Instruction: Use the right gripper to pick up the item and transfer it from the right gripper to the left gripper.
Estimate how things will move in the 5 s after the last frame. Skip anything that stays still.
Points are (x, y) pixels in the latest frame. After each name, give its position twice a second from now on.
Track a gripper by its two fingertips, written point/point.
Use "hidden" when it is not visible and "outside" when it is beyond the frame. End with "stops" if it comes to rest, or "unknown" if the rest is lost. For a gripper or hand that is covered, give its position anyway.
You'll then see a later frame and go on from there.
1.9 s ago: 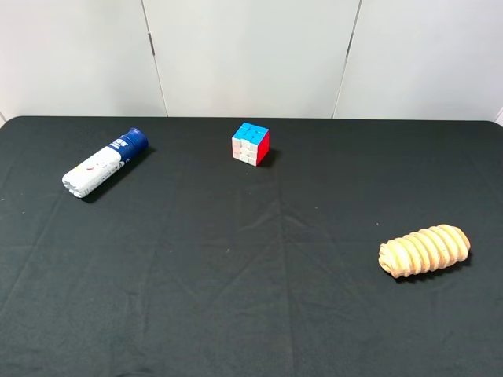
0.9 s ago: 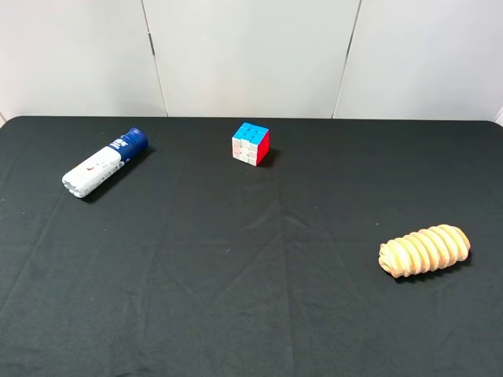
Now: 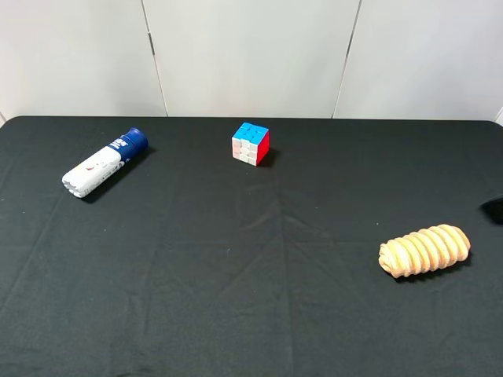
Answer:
ridged bread roll: (424, 251) (424, 251) (424, 251) (424, 251) (424, 251) (424, 251) (424, 251) (425, 252) (428, 254) (427, 229) (426, 204)
right gripper: (483, 206)/(487, 216) (407, 217)/(429, 229) (384, 185)/(455, 216) (408, 178)/(465, 235) (393, 201)/(443, 258) (383, 224)/(424, 281) (379, 240)/(414, 296) (383, 248)/(411, 290) (395, 254)/(412, 274) (403, 223)/(414, 257) (411, 191)/(417, 240)

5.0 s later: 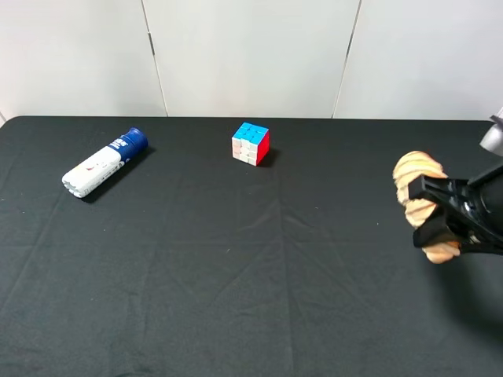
ridged bread roll: (426, 204) (424, 200) (350, 181) (294, 190) (249, 198) (256, 201) (257, 204) (259, 206) (260, 208) stops
left gripper: outside outside outside outside outside outside (26, 212)/(17, 144) (131, 243)/(123, 163) (199, 259)/(192, 174) (212, 254)/(204, 174) (226, 250)/(216, 173)
right gripper: (411, 191)/(417, 240) (444, 211)/(436, 240) (380, 201)/(376, 223) (335, 205)/(330, 227) (298, 210)/(293, 232) (304, 211)/(299, 233) (306, 212)/(301, 234) (308, 215)/(303, 237) stops

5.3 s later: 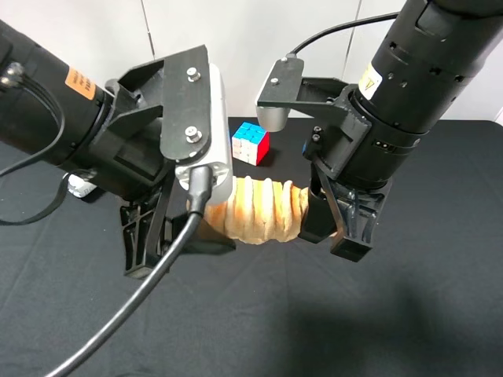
ridged bread roll: (261, 210) (262, 216) (264, 219) (266, 218) (268, 215) (268, 214) (269, 214) (269, 214) (265, 211) (221, 180) (178, 149)
left gripper: (234, 247)/(223, 173) (231, 225)/(226, 198) (231, 223)/(226, 206) (231, 222)/(226, 205) (232, 219)/(226, 203) (234, 218)/(228, 201) (234, 218)/(228, 201) (234, 218)/(228, 201) (232, 215)/(225, 199) (201, 183)/(192, 170) (170, 151)/(158, 140)
right gripper: (310, 217)/(306, 239) (310, 209)/(304, 247) (320, 199)/(311, 271) (344, 191)/(333, 275) (413, 155)/(390, 243) outside outside outside outside outside outside

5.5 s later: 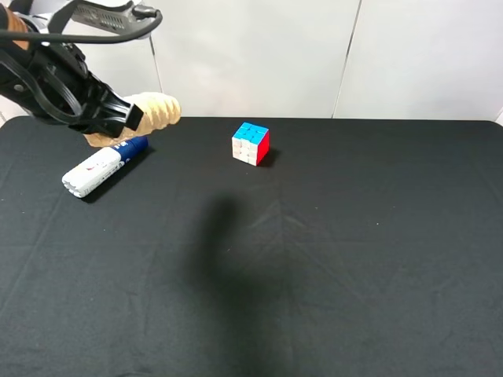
ridged bread roll: (136, 119) (160, 153) (173, 178) (162, 188) (153, 199) stops
left gripper: (140, 120)/(126, 112) (172, 157)/(157, 148) (191, 183)/(174, 174) (184, 190)/(154, 177) (173, 195)/(112, 169) (142, 176)/(75, 151) (63, 152)/(0, 130) outside outside outside outside

